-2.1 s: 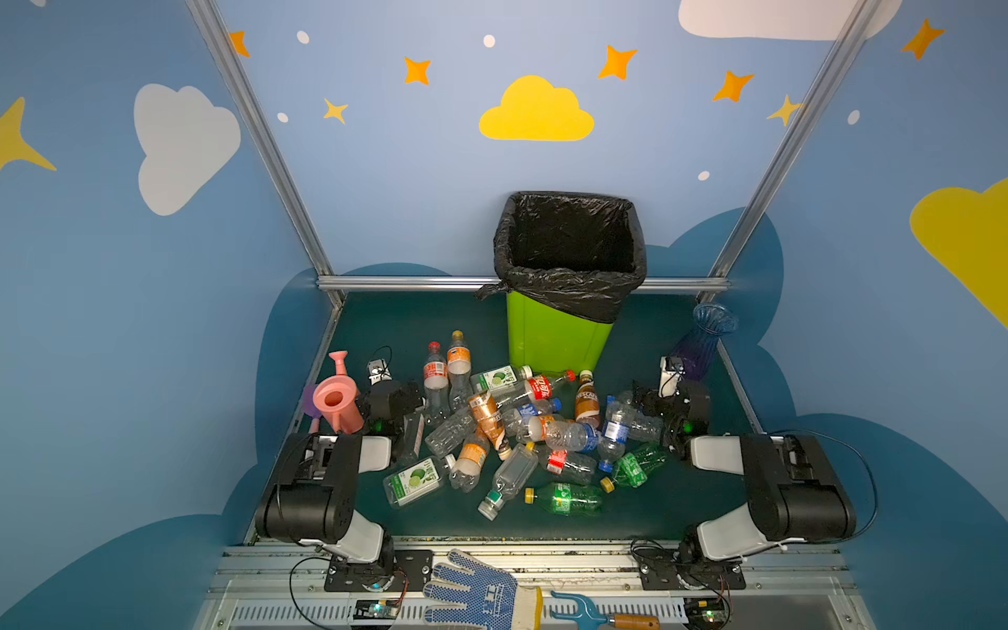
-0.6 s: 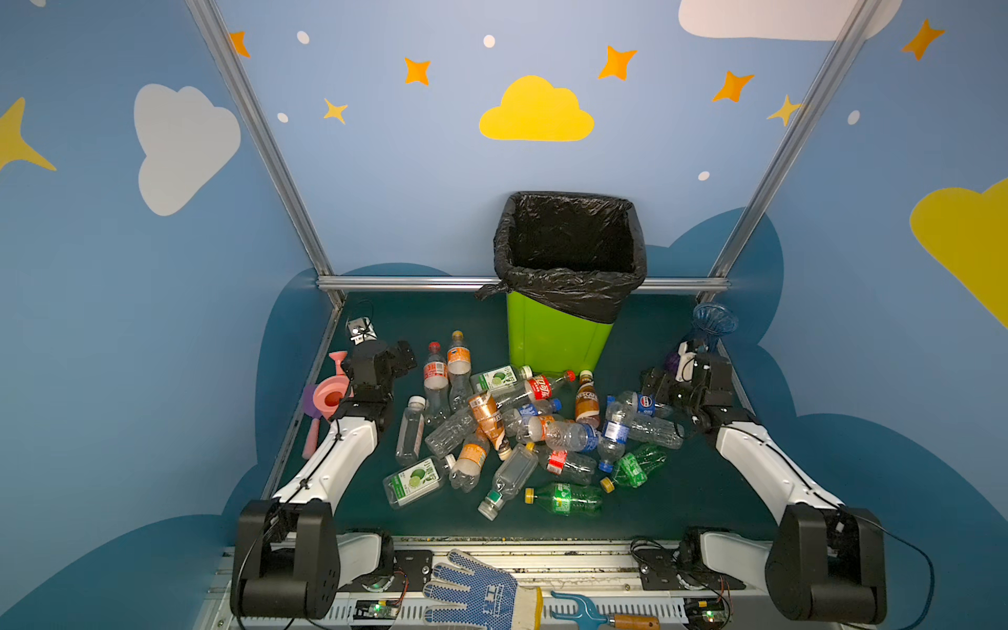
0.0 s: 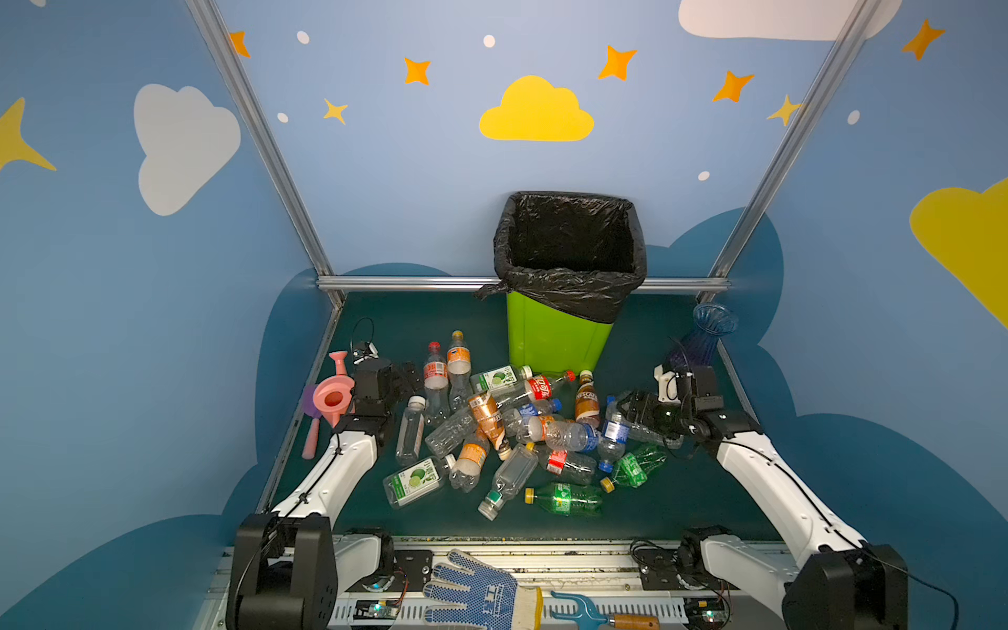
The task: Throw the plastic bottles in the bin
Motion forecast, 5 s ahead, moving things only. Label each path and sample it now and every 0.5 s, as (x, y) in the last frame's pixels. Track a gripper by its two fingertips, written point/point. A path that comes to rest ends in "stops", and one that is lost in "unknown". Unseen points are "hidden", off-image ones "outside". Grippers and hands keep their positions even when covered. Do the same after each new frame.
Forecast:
clear bottle with blue cap: (614, 435) (614, 435) (615, 433) (616, 430) (617, 426) (659, 321) (671, 200) hidden hidden hidden hidden
left gripper: (403, 364)/(422, 375) (405, 364)/(424, 376) (405, 364)/(424, 376) (405, 364)/(424, 376) (405, 364)/(424, 376) (405, 364)/(424, 376) (406, 366)/(425, 381) (408, 364)/(426, 382) (415, 358)/(434, 378) (423, 357)/(445, 372) (424, 364)/(450, 371)
right gripper: (614, 411)/(627, 391) (605, 422)/(621, 402) (604, 423)/(627, 413) (606, 420)/(628, 414) (607, 417)/(630, 415) (648, 320)/(673, 327) (656, 196)/(679, 216) (639, 198)/(655, 230) (647, 293)/(660, 284) (647, 357)/(659, 334) (646, 376)/(657, 354)

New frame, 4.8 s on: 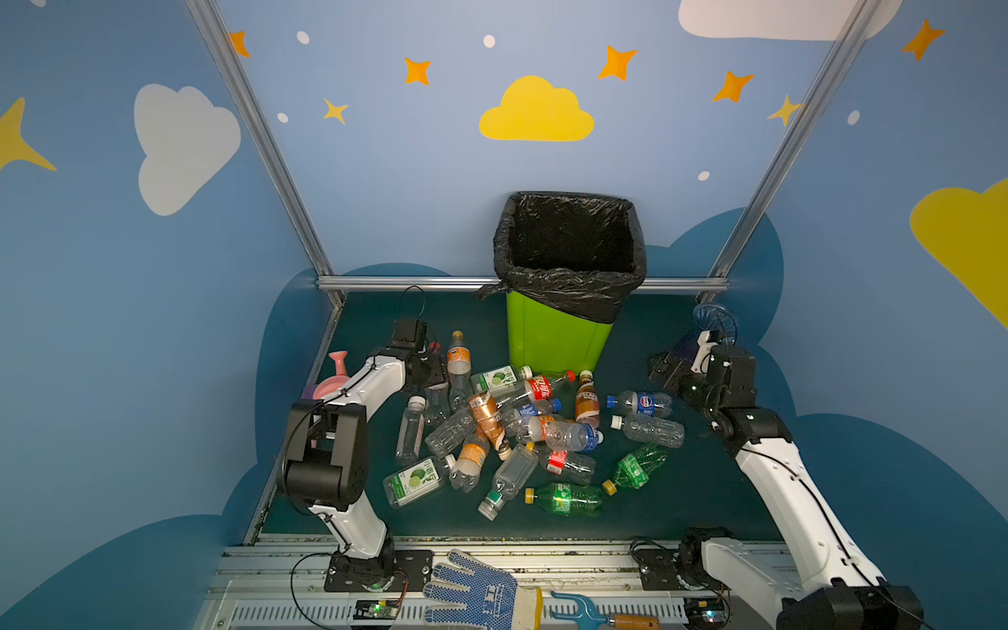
clear bottle with red cap: (436, 384) (436, 384) (437, 383) (428, 354) (412, 243) (504, 160) hidden hidden hidden hidden hidden
left gripper: (424, 361)/(449, 370) (424, 370)/(450, 372) (426, 370)/(450, 372) (416, 342)/(440, 342) (397, 238)/(425, 232) (490, 155)/(523, 145) (475, 140)/(531, 138) (464, 277)/(479, 294) (425, 332)/(437, 352) (422, 337)/(434, 358) (419, 339)/(431, 361)
right gripper: (646, 373)/(657, 351) (647, 380)/(658, 358) (651, 381)/(663, 358) (655, 381)/(668, 359) (661, 381)/(676, 359) (661, 380)/(676, 358) (667, 393)/(683, 371) (659, 411)/(673, 389) (635, 417)/(652, 397) (633, 447)/(652, 432) (625, 452)/(649, 473)

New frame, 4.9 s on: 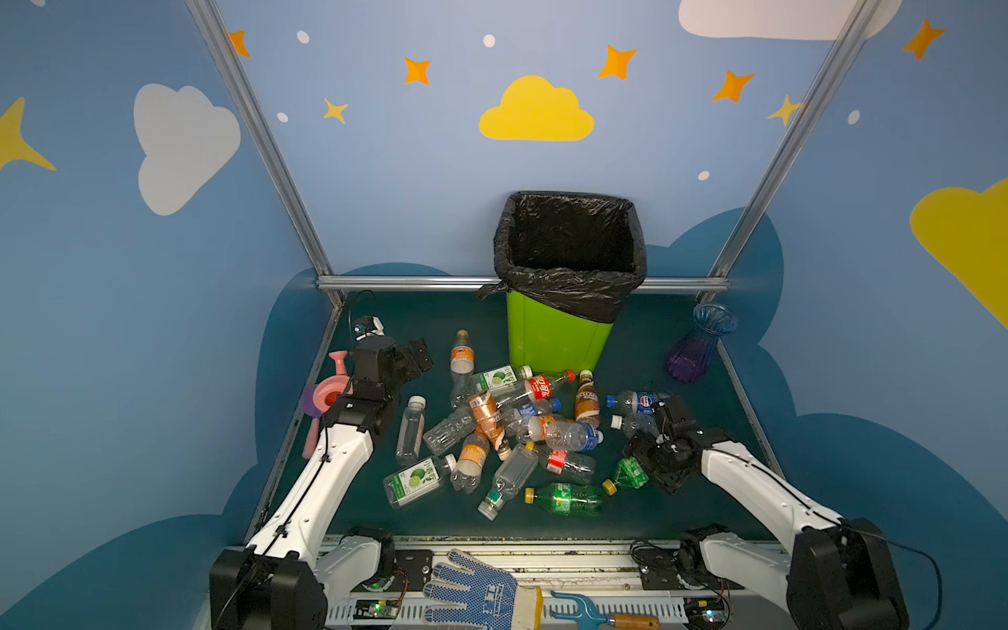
crumpled green bottle: (638, 466) (636, 466) (630, 445) (702, 311) (656, 232) hidden hidden hidden hidden hidden hidden
left gripper: (419, 339)/(432, 361) (417, 341)/(431, 363) (416, 343)/(430, 365) (415, 349)/(429, 369) (415, 351)/(429, 373) (425, 350)/(439, 370) (440, 347)/(453, 365) (455, 350)/(471, 369) (452, 356)/(474, 372) (452, 356)/(476, 361) (450, 353)/(473, 355)
right gripper: (625, 452)/(649, 472) (626, 454)/(647, 473) (622, 435)/(641, 453) (682, 305)/(708, 325) (650, 202)/(672, 233) (615, 238)/(629, 260) (639, 336)/(654, 332) (649, 405)/(665, 384) (654, 414)/(668, 394) stops

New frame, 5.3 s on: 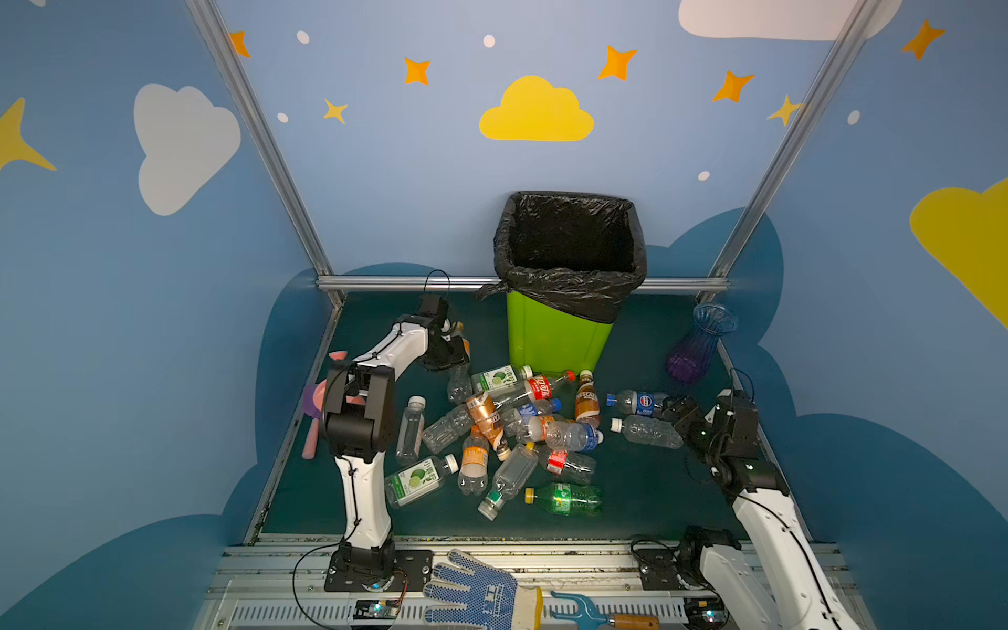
clear bottle with orange label: (458, 364) (401, 293) hidden hidden hidden hidden hidden hidden hidden hidden hidden
clear ribbed bottle with white cap: (649, 430) (649, 430) (649, 430) (649, 430) (649, 430) (649, 430) (649, 430) (656, 435) (661, 441) (705, 375) (778, 261)
left gripper: (449, 351)/(471, 351) (388, 292)/(416, 286) (396, 230)/(434, 223) (466, 166)/(514, 164) (442, 246)/(462, 243) (419, 316)/(433, 332) (415, 324)/(429, 343) (413, 324)/(427, 343) (413, 324)/(427, 343) (415, 327)/(429, 345) (418, 330)/(434, 348)
right gripper: (658, 414)/(673, 395) (664, 413)/(679, 392) (669, 409)/(685, 388) (675, 404)/(691, 383) (670, 413)/(686, 391) (656, 421)/(673, 402) (654, 435)/(665, 409) (660, 446)/(659, 418) (665, 451)/(655, 427) (699, 377)/(701, 370) (754, 252)/(781, 271)

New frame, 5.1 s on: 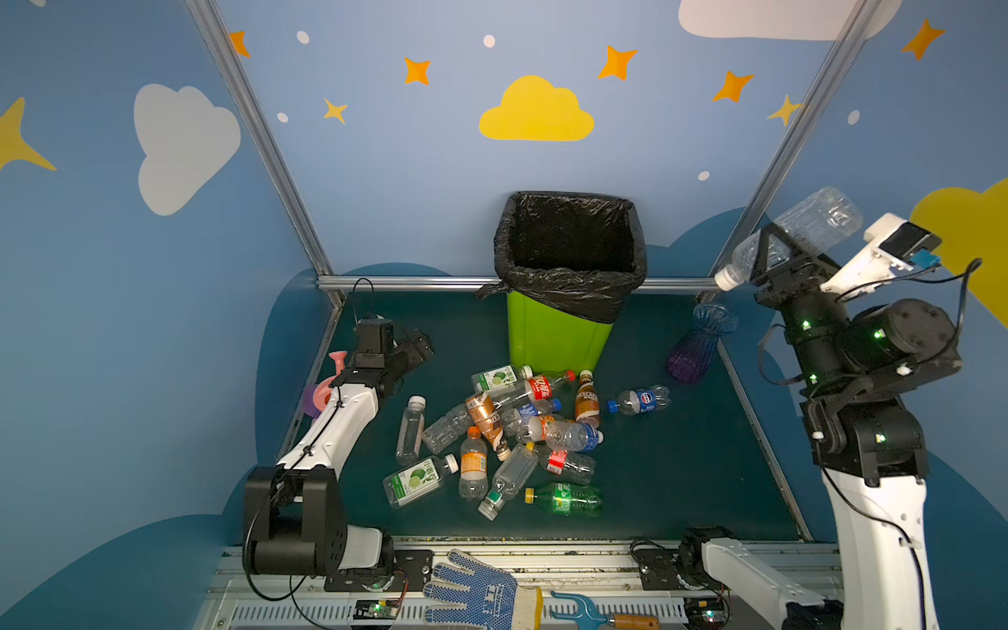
square clear bottle with white cap: (411, 430) (411, 430) (411, 430) (411, 430) (411, 430) (411, 430) (412, 430) (403, 408) (384, 319) (370, 194) hidden
left gripper: (419, 331)/(435, 348) (427, 335)/(442, 353) (435, 346)/(450, 365) (427, 385)/(451, 402) (408, 405)/(438, 419) (399, 420)/(431, 425) (399, 425)/(426, 426) (391, 404)/(414, 401) (370, 318)/(394, 308) (402, 192)/(433, 179) (478, 193)/(519, 186)
right gripper: (765, 227)/(797, 250) (668, 178)/(700, 198) (657, 243)/(699, 247) (645, 381)/(658, 360) (644, 395)/(657, 375) (645, 395)/(657, 375) (649, 396)/(663, 376) (658, 398)/(673, 377) (669, 400)/(685, 379) stops

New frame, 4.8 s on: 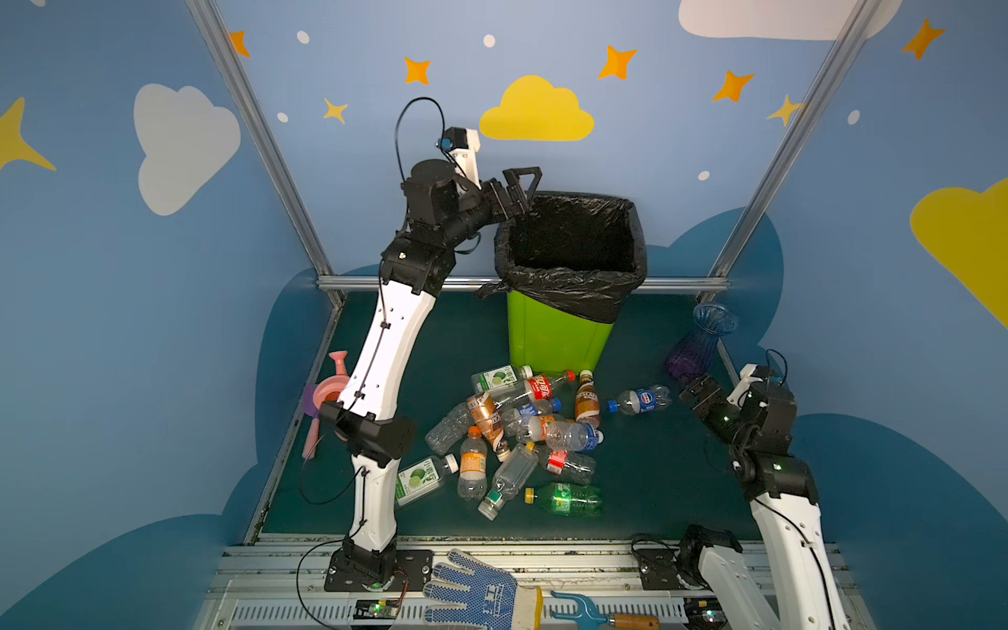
Pepsi bottle with blue label: (641, 400) (641, 400) (641, 400) (641, 400) (642, 402) (664, 382) (707, 337) (743, 285) (698, 183) hidden hidden
left gripper: (506, 170)/(540, 169) (451, 256)/(484, 257) (432, 336)/(446, 355) (426, 340)/(441, 361) (425, 340)/(441, 361) (424, 342)/(440, 362) (422, 345)/(437, 365) (421, 348)/(435, 369) (423, 351)/(437, 372) (422, 356)/(436, 377) (425, 370)/(438, 391)
right gripper: (679, 395)/(698, 373) (662, 408)/(675, 386) (648, 408)/(655, 383) (647, 411)/(648, 383) (648, 413)/(642, 388) (665, 388)/(662, 375) (701, 336)/(710, 339) (730, 277)/(750, 296) (682, 184)/(707, 203) (666, 254)/(698, 257) (658, 362)/(671, 339)

